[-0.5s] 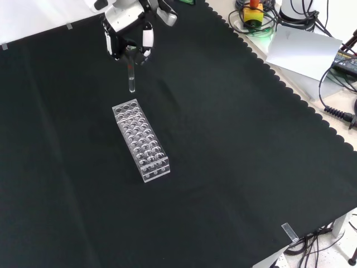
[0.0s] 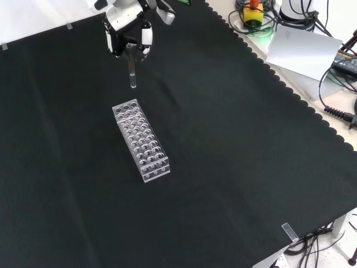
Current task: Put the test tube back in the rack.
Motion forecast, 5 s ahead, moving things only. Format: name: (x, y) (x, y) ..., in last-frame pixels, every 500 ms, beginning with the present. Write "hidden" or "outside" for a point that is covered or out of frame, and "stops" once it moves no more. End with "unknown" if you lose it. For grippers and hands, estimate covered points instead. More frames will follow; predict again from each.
clear test tube: (131, 66) (131, 72) (132, 78) (132, 84) (131, 86) (131, 88) (132, 93) (133, 95) (134, 97) (136, 101) (136, 102)
robot's hand: (135, 53) (135, 64) (135, 68) (134, 72) (132, 73) (132, 76) (133, 81) (135, 83) (135, 85) (138, 91) (139, 91)

